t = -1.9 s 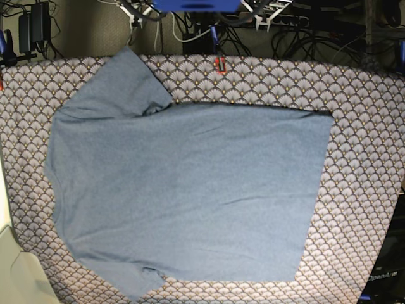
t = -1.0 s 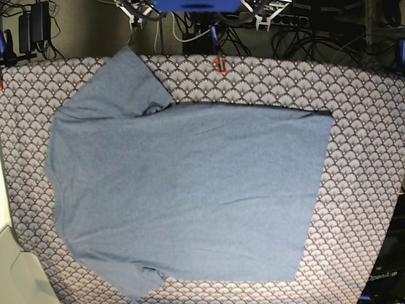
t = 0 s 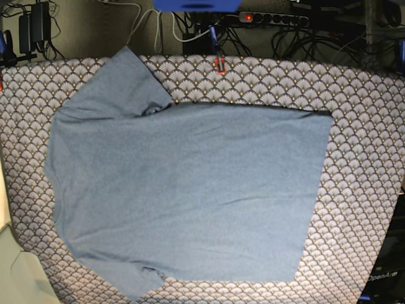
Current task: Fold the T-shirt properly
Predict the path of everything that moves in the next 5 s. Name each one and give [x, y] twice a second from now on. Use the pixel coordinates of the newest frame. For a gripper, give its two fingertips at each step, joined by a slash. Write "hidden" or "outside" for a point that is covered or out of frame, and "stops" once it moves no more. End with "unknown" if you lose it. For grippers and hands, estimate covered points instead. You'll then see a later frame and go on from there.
robot's left gripper: outside [294, 46]/[293, 46] [324, 95]/[302, 94] [327, 116]/[307, 117] [336, 115]/[316, 117] [342, 109]/[322, 111] [339, 111]/[319, 113] [338, 107]/[317, 110] [345, 114]/[324, 124] [337, 118]/[317, 129] [324, 125]/[315, 130]
robot's right gripper: outside [93, 32]/[92, 32] [99, 76]/[82, 77] [100, 100]/[84, 98] [95, 81]/[83, 77] [104, 75]/[92, 71] [117, 83]/[105, 80] [110, 86]/[109, 85] stops

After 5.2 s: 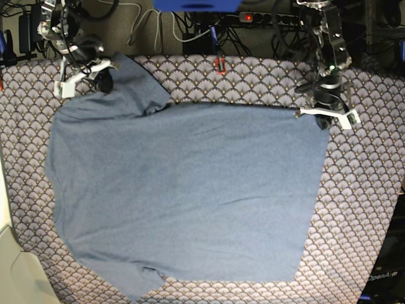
blue T-shirt: [178, 184] [180, 172] [181, 161] [182, 157] [180, 175] [178, 189] [178, 193] stops
robot's left gripper: [320, 126]/[319, 127] [324, 115]/[324, 115] [328, 91]/[327, 91] [337, 86]/[336, 86] [342, 126]/[341, 127] [339, 167]/[338, 168] [325, 178]/[324, 178] [330, 183]/[329, 183] [331, 190]/[330, 191] [335, 194]/[322, 196] [335, 184]/[322, 186]
robot's right gripper: [109, 85]/[108, 85] [104, 69]/[102, 69] [95, 58]/[93, 58] [88, 58]/[86, 58] [79, 105]/[77, 106] [68, 156]/[66, 156] [81, 177]/[80, 177] [88, 195]/[86, 196] [92, 194]/[91, 194] [92, 194]/[90, 194] [81, 191]/[70, 195]

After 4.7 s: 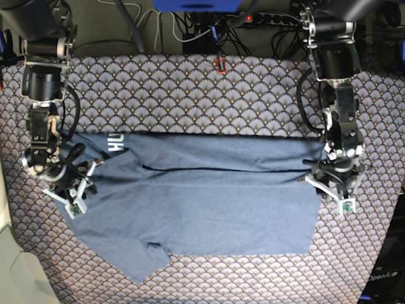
robot's left gripper: [335, 193]/[323, 195] [327, 167]/[314, 169] [332, 147]/[320, 151] [332, 146]/[320, 150] [332, 146]/[320, 150] [328, 140]/[316, 145] [332, 144]/[320, 148] [328, 150]/[316, 154] [326, 150]/[318, 153] [322, 146]/[321, 147] [327, 139]/[325, 139]
robot's right gripper: [95, 191]/[86, 195] [67, 190]/[56, 193] [63, 149]/[51, 154] [59, 142]/[47, 146] [64, 134]/[52, 137] [64, 132]/[53, 136] [66, 129]/[55, 132] [66, 129]/[55, 132] [66, 129]/[55, 132] [61, 130]/[60, 131] [53, 132]/[51, 132]

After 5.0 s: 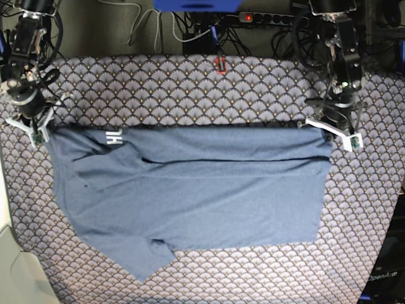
blue T-shirt: [180, 189] [184, 173] [187, 163] [190, 156] [193, 153] stops
robot's left gripper: [327, 139]/[325, 139] [334, 120]/[333, 120] [344, 117]/[342, 117] [345, 104]/[343, 104] [343, 95]/[342, 95] [347, 98]/[338, 98] [350, 97]/[335, 98] [367, 111]/[353, 115] [366, 183]/[353, 191] [341, 213]/[328, 219] [339, 203]/[326, 208]
robot's right gripper: [53, 132]/[51, 132] [50, 112]/[48, 113] [49, 89]/[47, 90] [51, 85]/[50, 86] [55, 95]/[54, 96] [53, 88]/[50, 90] [45, 92]/[33, 98] [70, 126]/[58, 135] [76, 186]/[65, 192] [87, 206]/[76, 209] [94, 200]/[84, 203]

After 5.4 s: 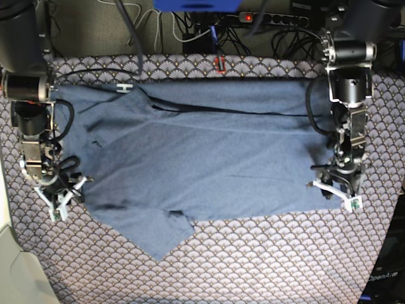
blue T-shirt: [193, 152] [193, 152] [193, 152] [193, 152] [193, 152] [193, 152] [194, 147] [195, 140] [196, 132] [196, 125] [195, 120]
robot's left gripper: [339, 194]/[326, 198] [339, 190]/[326, 194] [337, 190]/[323, 194] [338, 186]/[325, 190] [345, 190]/[333, 195] [344, 185]/[333, 190] [335, 188]/[334, 188] [339, 186]/[338, 186] [351, 168]/[350, 168] [352, 151]/[351, 151] [350, 137]/[349, 137]
robot's right gripper: [85, 200]/[74, 202] [93, 195]/[82, 197] [94, 193]/[88, 194] [94, 194]/[92, 194] [93, 194]/[92, 194] [93, 194]/[92, 194] [91, 188]/[90, 188] [74, 183]/[73, 184] [63, 148]/[62, 149] [63, 130]/[62, 131] [59, 123]/[58, 124]

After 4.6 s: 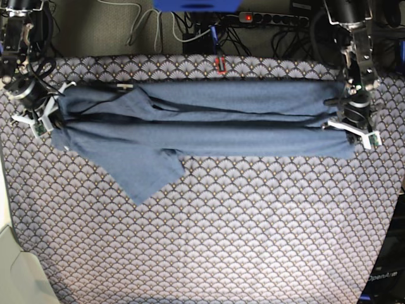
robot's left gripper: [351, 143]/[350, 143] [348, 134]/[347, 134] [352, 132]/[343, 135] [353, 123]/[340, 128] [352, 121]/[339, 126] [351, 120]/[338, 124] [341, 121]/[327, 126] stops
robot's right gripper: [64, 126]/[62, 126] [60, 118]/[59, 119] [61, 112]/[60, 113] [65, 104]/[53, 111] [44, 126]/[31, 132] [100, 178]/[87, 188] [128, 186]/[116, 194] [131, 185]/[120, 191] [142, 179]/[131, 186] [135, 182]/[134, 182] [119, 173]/[117, 174]

